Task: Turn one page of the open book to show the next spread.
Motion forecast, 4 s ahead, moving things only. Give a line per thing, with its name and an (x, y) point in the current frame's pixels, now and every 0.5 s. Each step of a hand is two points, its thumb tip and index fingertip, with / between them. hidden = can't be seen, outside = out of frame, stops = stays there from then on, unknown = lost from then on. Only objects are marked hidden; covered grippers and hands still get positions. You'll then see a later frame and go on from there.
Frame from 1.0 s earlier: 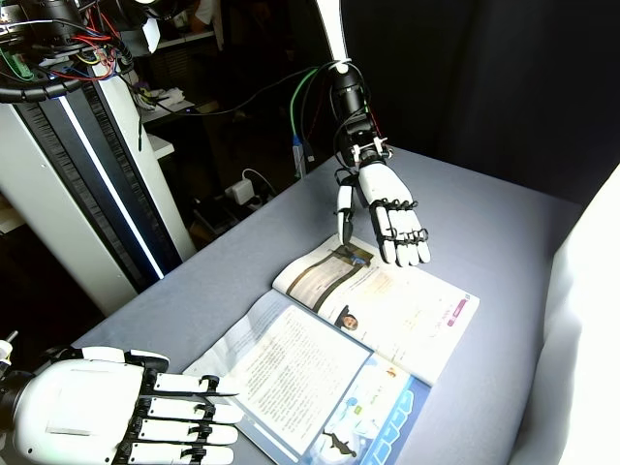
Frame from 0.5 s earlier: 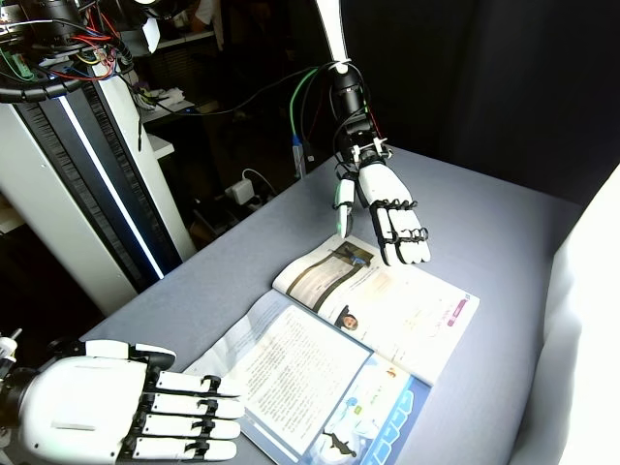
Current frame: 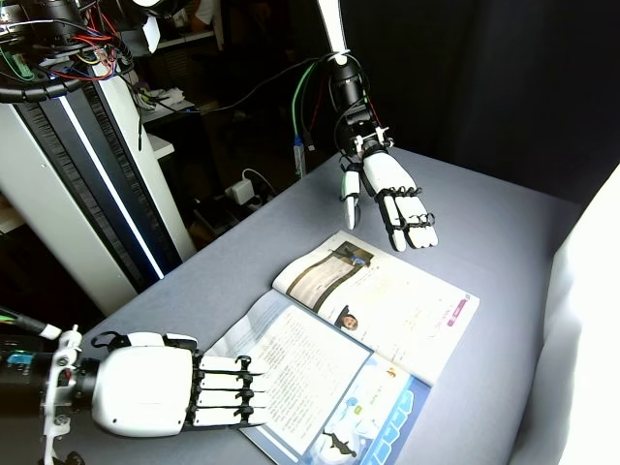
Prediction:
printed book page: (308, 385) (315, 380) (343, 361) (369, 318) (379, 303) (374, 291) (376, 294) (376, 298) (376, 302)
left robot hand: (195, 342)/(267, 366) (201, 344)/(271, 373) (232, 327)/(301, 354) (273, 280)/(342, 290) (287, 216)/(355, 202) (255, 168)/(324, 135) (227, 160)/(296, 121) (215, 227)/(290, 218) (205, 281)/(286, 295)
right robot hand: (351, 229)/(400, 250) (352, 221)/(403, 241) (353, 219)/(401, 240) (350, 222)/(395, 245) (347, 215)/(389, 251) (356, 223)/(386, 241) (355, 226)/(382, 237) (348, 213)/(397, 226) (342, 203)/(410, 216)

